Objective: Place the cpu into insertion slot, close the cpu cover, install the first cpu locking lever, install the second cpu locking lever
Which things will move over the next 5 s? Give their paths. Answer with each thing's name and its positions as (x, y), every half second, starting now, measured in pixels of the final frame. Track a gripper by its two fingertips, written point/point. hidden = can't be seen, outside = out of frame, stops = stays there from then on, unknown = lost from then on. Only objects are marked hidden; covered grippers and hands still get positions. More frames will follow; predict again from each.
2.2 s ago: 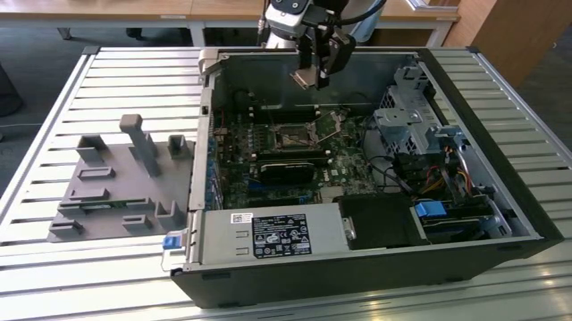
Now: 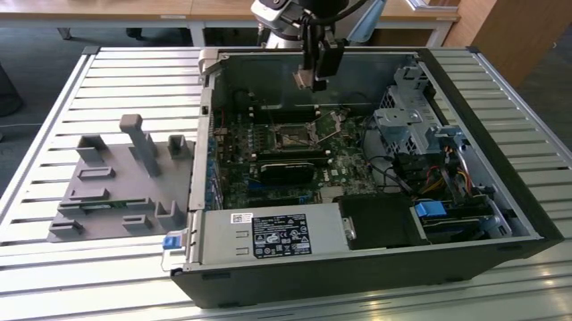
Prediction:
silver square CPU: (309, 78) (309, 80) (309, 80) (309, 83) (309, 86) (309, 90) (308, 94) (308, 96) (308, 98) stops
gripper: (316, 97)/(308, 80) (315, 98)/(309, 80) (315, 99)/(309, 82) (315, 102)/(309, 84) (314, 105)/(309, 88) (314, 109)/(308, 91) (313, 111)/(308, 94) (313, 113)/(307, 96) (312, 115)/(307, 98) stops

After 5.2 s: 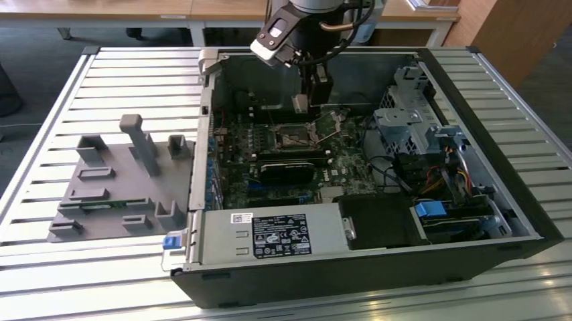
silver square CPU: (307, 103) (306, 105) (306, 107) (305, 109) (305, 111) (305, 113) (305, 116) (304, 118) (303, 120) stops
gripper: (311, 120)/(306, 103) (311, 121)/(306, 104) (310, 123)/(305, 106) (310, 125)/(305, 108) (310, 127)/(305, 110) (309, 131)/(304, 114) (309, 134)/(304, 117) (308, 136)/(304, 119) (307, 137)/(303, 121) stops

